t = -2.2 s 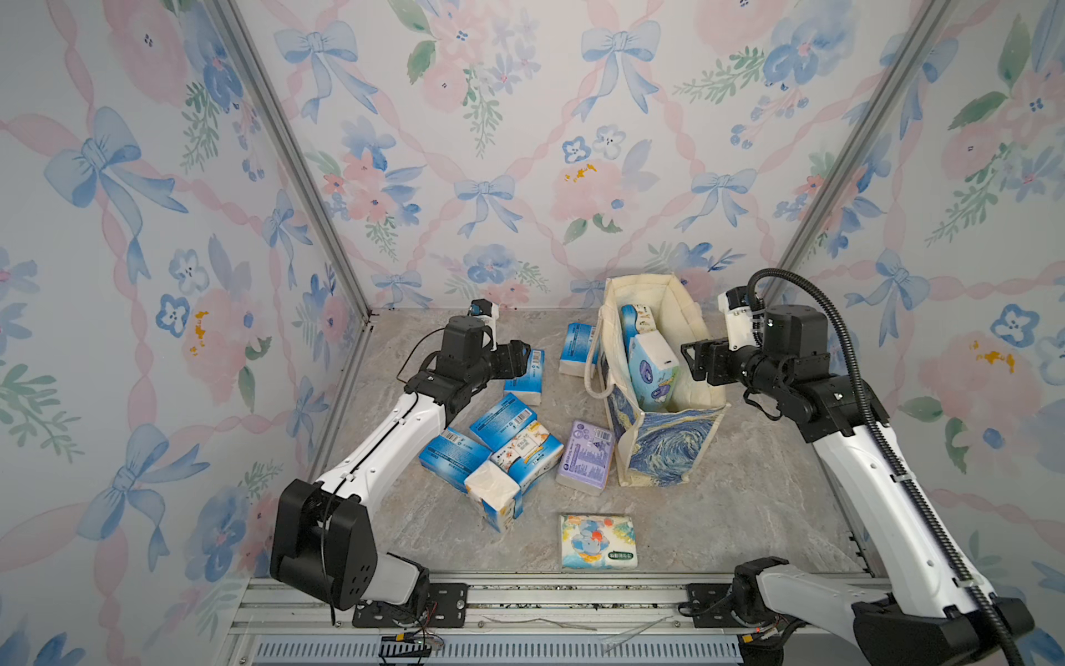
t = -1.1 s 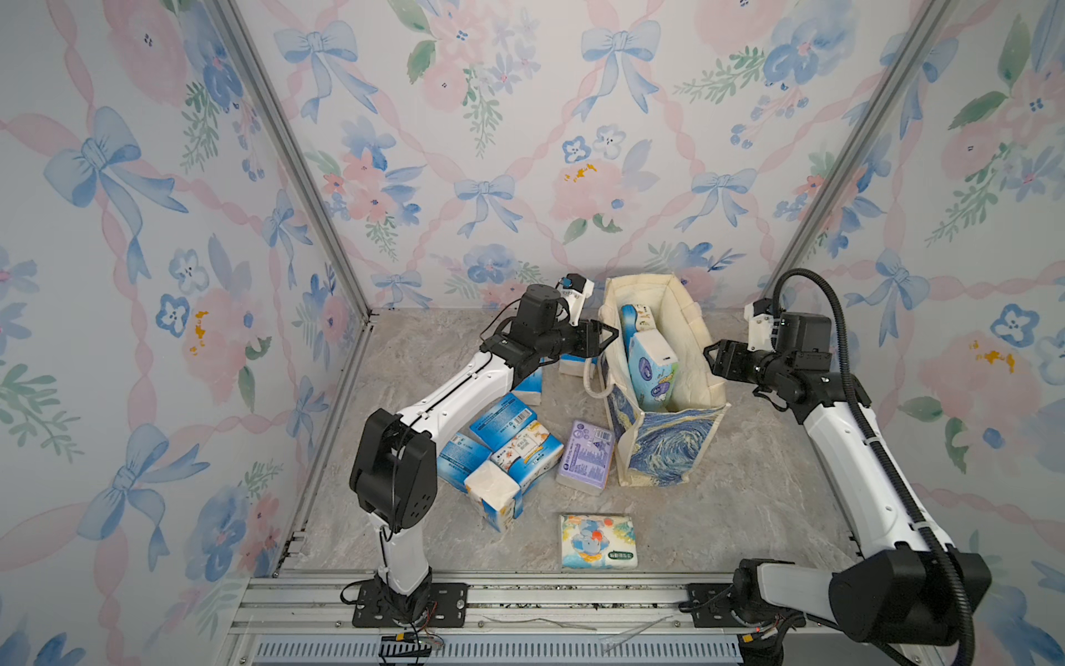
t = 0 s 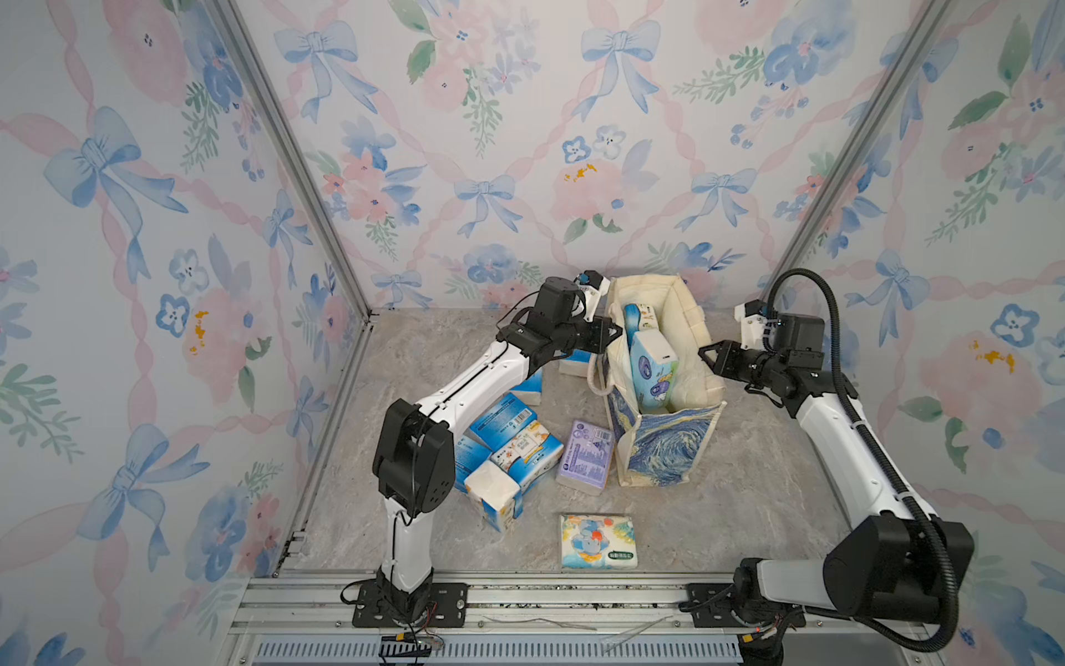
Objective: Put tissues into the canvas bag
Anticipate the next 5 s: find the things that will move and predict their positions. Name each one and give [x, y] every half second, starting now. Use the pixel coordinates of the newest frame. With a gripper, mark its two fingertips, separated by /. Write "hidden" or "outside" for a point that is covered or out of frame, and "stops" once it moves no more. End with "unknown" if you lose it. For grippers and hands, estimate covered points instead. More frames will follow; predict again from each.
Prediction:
pale blue tissue pack with oval logo: [654, 366] [661, 366] [665, 364] [664, 363] [669, 366] [686, 367] [690, 373] [684, 370] [690, 368] stops
blue tissue pack: [639, 328] [650, 327] [644, 330] [643, 330] [645, 330] [660, 325] [657, 337] stops
robot's right gripper: [701, 348]/[707, 349] [723, 317]/[728, 317] [711, 326]/[730, 329] [703, 339]/[717, 342] [703, 338]/[704, 338] [728, 333]/[728, 333] [724, 337]/[724, 337] [701, 333]/[708, 333] [697, 323]/[721, 320] [601, 426]/[615, 403] [525, 503]/[535, 469]

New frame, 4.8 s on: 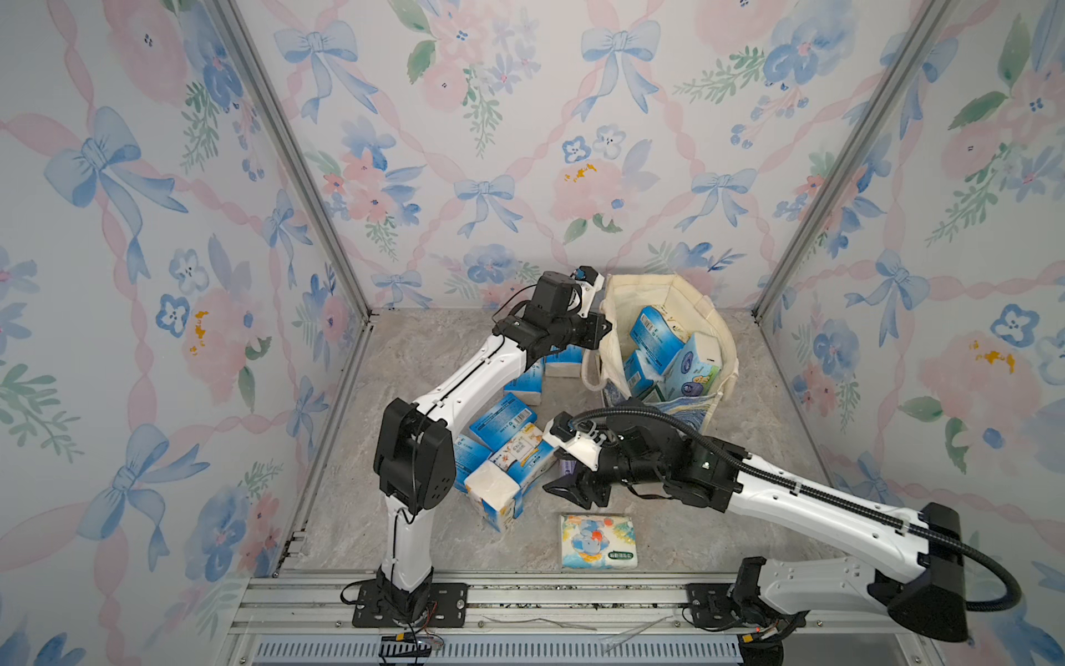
white and blue tissue pack: [494, 495] [494, 495] [494, 495] [494, 495] [493, 493] [497, 486] [571, 410] [650, 335] [644, 315] [632, 328] [631, 348]
robot's right gripper: [545, 485]/[555, 455] [509, 519]/[522, 475] [489, 510]/[505, 469] [484, 512]/[503, 473] [483, 511]/[503, 475] [495, 498]/[506, 477] [572, 424]/[589, 400] [665, 334]/[690, 325] [635, 317]/[653, 313] [628, 330]/[645, 326] [617, 333]/[633, 327]

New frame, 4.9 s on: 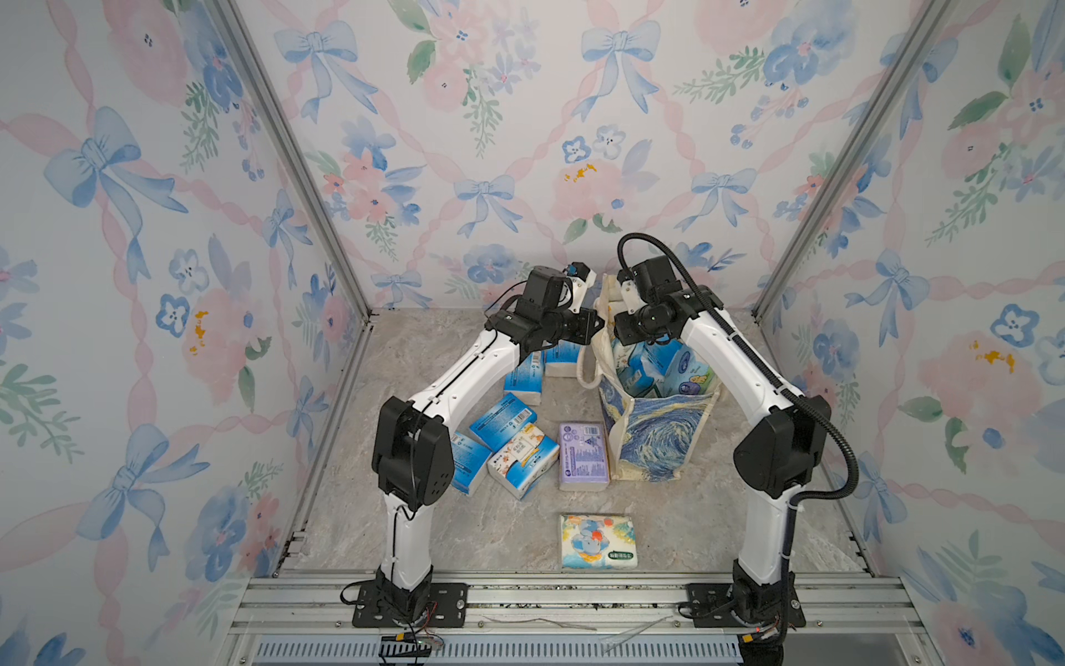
robot's left gripper: [602, 323]/[604, 323] [600, 322]/[602, 323] [598, 322]/[600, 322] [596, 322]/[601, 323] [586, 320]/[605, 324] [553, 308]/[576, 313] [543, 368]/[560, 376] [557, 431]/[572, 440] [561, 464]/[575, 472] [563, 493]/[576, 500] [569, 518]/[581, 526]
robot's right gripper: [617, 330]/[633, 325] [615, 332]/[648, 322] [681, 315]/[721, 309] [713, 340]/[736, 342] [705, 337]/[728, 340] [715, 328]/[750, 331] [733, 356]/[771, 356] [676, 464]/[697, 455] [629, 550]/[659, 545] [620, 559]/[648, 564] [610, 556]/[637, 565]

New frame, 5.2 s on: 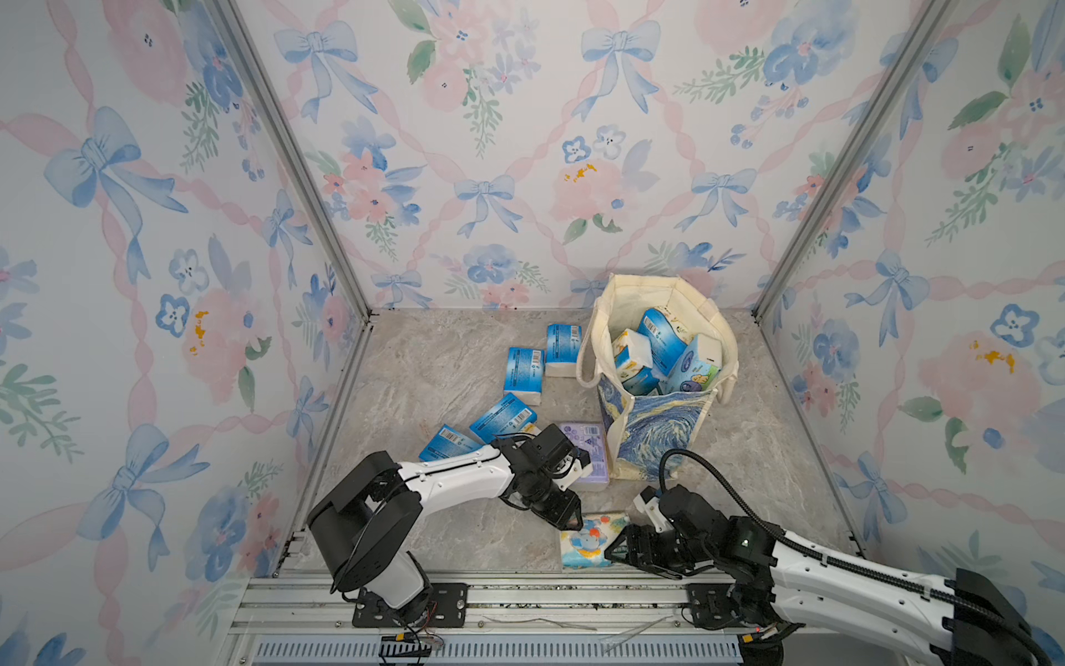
colorful floral tissue pack: [596, 541] [599, 543] [596, 539] [592, 531] [588, 484] [583, 414] [631, 333] [646, 324] [633, 330] stops
robot's left gripper: [568, 523]/[580, 529] [567, 526]/[578, 532] [567, 524]/[579, 530] [570, 508]/[582, 515] [535, 428]/[551, 434] [523, 387]/[541, 390] [531, 355]/[550, 359] [533, 346]/[554, 350] stops
robot's right gripper: [605, 554]/[632, 563] [601, 546]/[625, 557] [606, 530]/[623, 541] [608, 522]/[617, 526] [606, 513]/[614, 513] [595, 427]/[603, 419] [664, 311]/[682, 305] [659, 313]/[676, 308] [641, 316]/[656, 311] [635, 325]/[664, 317] [655, 305]/[696, 294]

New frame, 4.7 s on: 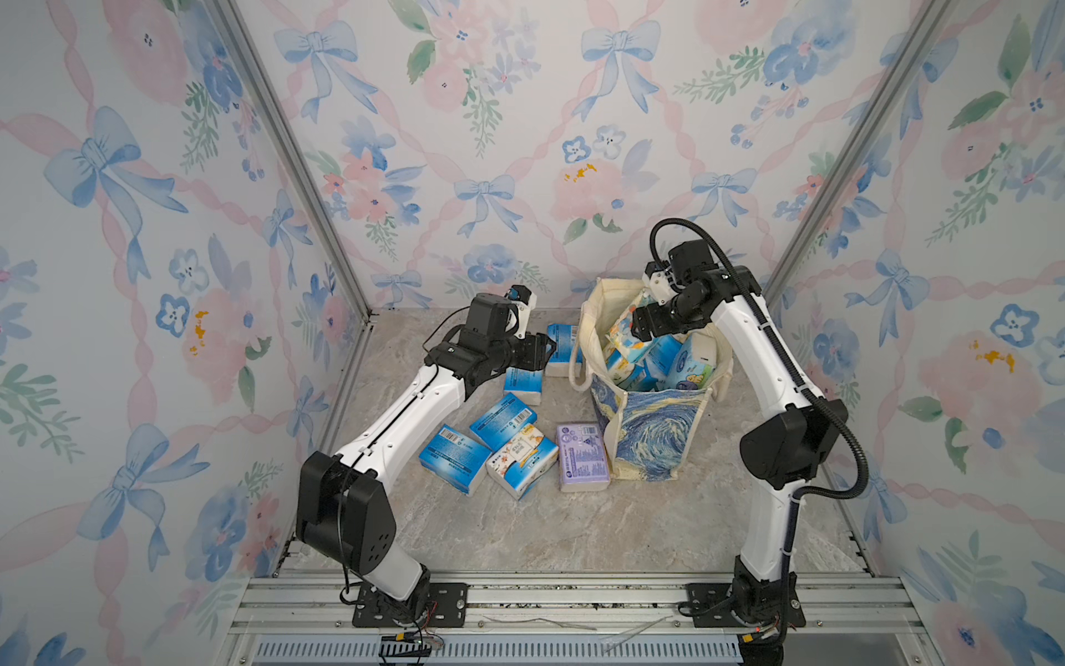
colorful floral tissue pack: [632, 335] [635, 335] [637, 335] [638, 334] [648, 334] [666, 343] [672, 349] [663, 345] [657, 339] [663, 350] [667, 357]
robot's left gripper: [533, 343]/[555, 346] [543, 334]/[560, 337] [560, 316]/[580, 319] [579, 322]/[596, 325] [607, 322]/[608, 322] [625, 316]/[625, 316] [602, 315]/[602, 315] [591, 320]/[591, 320] [626, 316]/[626, 316] [592, 320]/[592, 320] [632, 320]/[632, 320]
robot's right gripper: [635, 329]/[669, 320] [690, 291]/[727, 285] [706, 330]/[733, 329] [704, 334]/[728, 334] [710, 332]/[714, 332] [707, 312]/[716, 311] [733, 325]/[760, 329] [721, 334]/[724, 334] [700, 327]/[700, 327] [730, 331]/[730, 331] [722, 332]/[722, 332]

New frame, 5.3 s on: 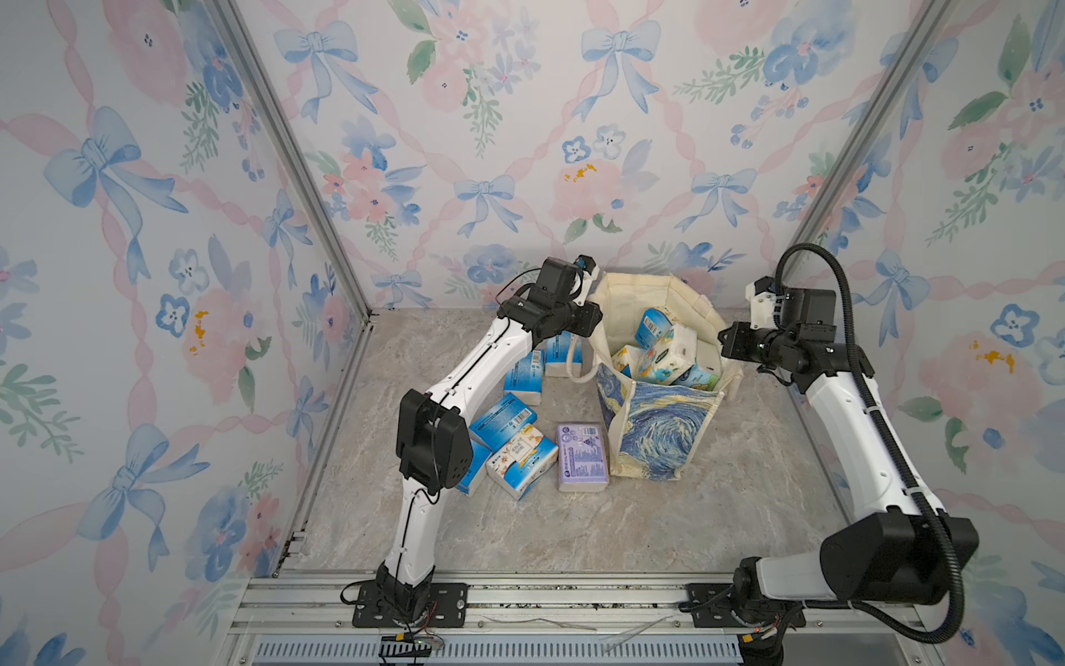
blue tissue pack: [524, 375] [524, 375] [524, 375] [524, 375] [524, 375] [524, 376] [524, 351] [522, 310] [611, 273] [636, 310] [627, 328]
robot's left gripper: [589, 313]/[603, 317] [554, 301]/[592, 312] [509, 325]/[549, 329] [504, 350]/[542, 352] [507, 369]/[543, 370] [510, 375]/[543, 376] [515, 375]/[539, 375] [506, 314]/[534, 315] [591, 271]/[621, 278] [619, 308]/[646, 316] [617, 316]/[648, 324]

